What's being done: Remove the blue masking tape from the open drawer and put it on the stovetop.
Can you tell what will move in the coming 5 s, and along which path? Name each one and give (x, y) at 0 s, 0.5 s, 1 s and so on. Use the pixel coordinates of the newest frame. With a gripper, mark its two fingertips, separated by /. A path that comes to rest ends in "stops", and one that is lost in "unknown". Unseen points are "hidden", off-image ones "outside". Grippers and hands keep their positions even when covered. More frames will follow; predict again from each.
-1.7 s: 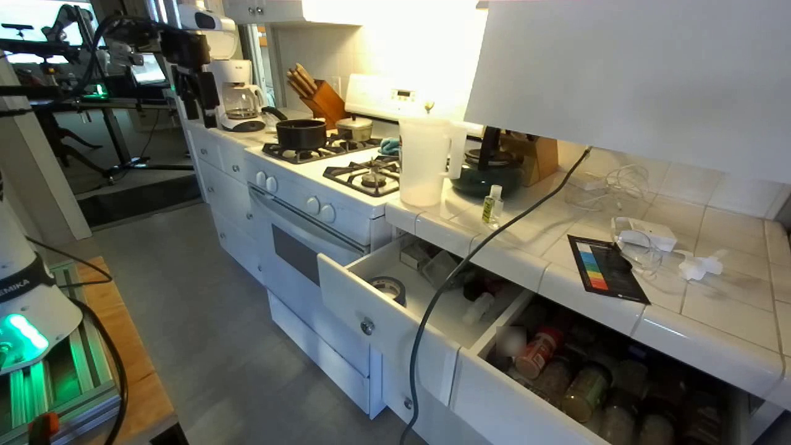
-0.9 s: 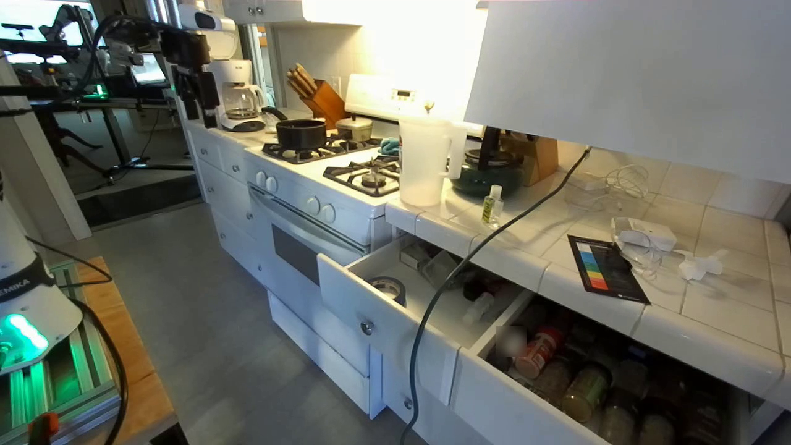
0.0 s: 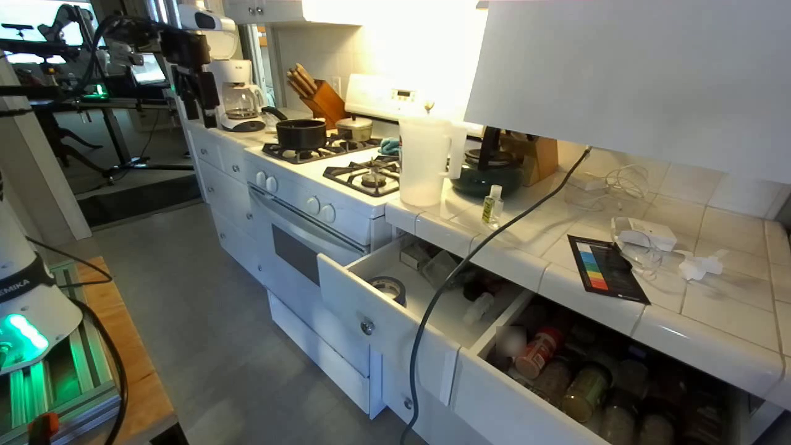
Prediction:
gripper: (213, 127)/(197, 120) (228, 123)/(214, 114) (263, 134)/(245, 119) (283, 146)/(264, 128) (294, 155)/(273, 137) (354, 181)/(319, 167) (416, 215)/(381, 206) (422, 223)/(388, 213) (414, 240)/(380, 230) (411, 282)/(379, 270) (410, 298)/(379, 286)

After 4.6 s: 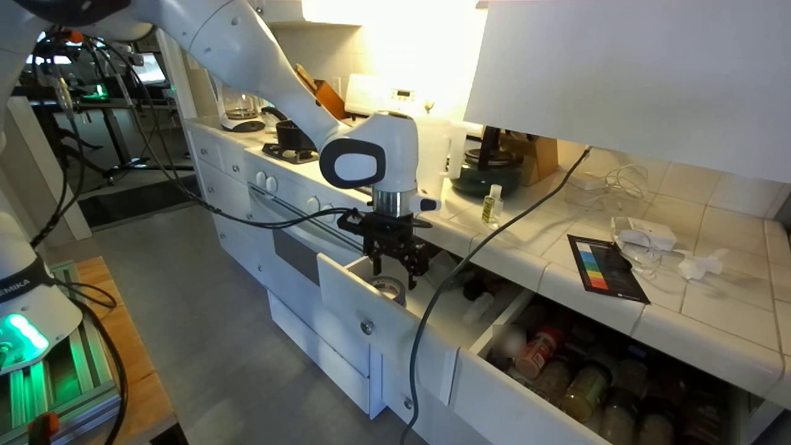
blue masking tape roll: (386, 293) (386, 293) (386, 293) (386, 293) (386, 293) (379, 277) (377, 257) (382, 240) (376, 213) (360, 187) (360, 158)
gripper: (411, 288)/(379, 276) (409, 299)/(379, 287) (411, 303)/(385, 291) (403, 305)/(388, 298) (399, 301)/(394, 298) (398, 281)/(393, 278) (393, 277)/(388, 274) (399, 248)/(394, 246) (394, 213)/(389, 213) (377, 186)/(372, 187) (376, 149)/(371, 151)

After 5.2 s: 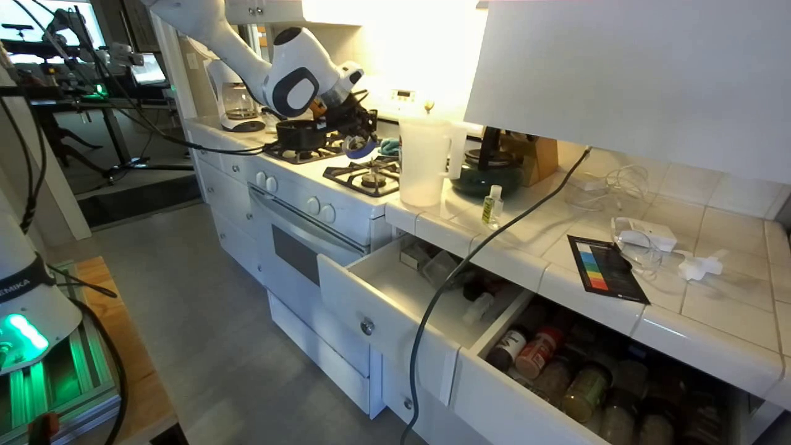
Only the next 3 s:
blue masking tape roll: (360, 146) (342, 149) (331, 162) stops
gripper: (375, 140)/(370, 142) (357, 149)/(352, 150) (347, 160)/(342, 160) (350, 164)/(335, 166) (369, 146)/(345, 154) (373, 159)/(343, 165) (352, 175)/(318, 178)

